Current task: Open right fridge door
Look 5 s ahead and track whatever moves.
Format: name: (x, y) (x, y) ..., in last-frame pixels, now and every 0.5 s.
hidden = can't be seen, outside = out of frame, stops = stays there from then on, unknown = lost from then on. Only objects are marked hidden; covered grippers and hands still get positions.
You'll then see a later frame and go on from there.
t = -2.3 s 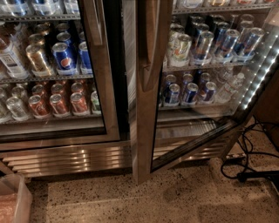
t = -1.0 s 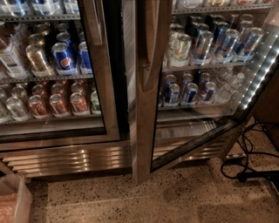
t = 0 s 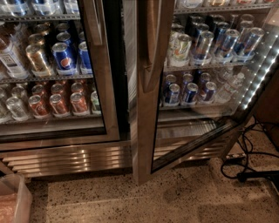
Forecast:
steel-framed glass fridge door: (194, 78) (194, 78) (194, 78) (194, 78) (195, 78) (198, 80) (202, 81) stops

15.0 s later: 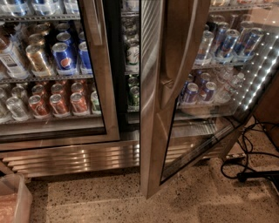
steel-framed glass fridge door: (201, 81) (201, 81) (201, 81) (201, 81) (201, 81) (201, 81) (201, 81) (199, 80) (200, 81) (205, 84) (211, 89)

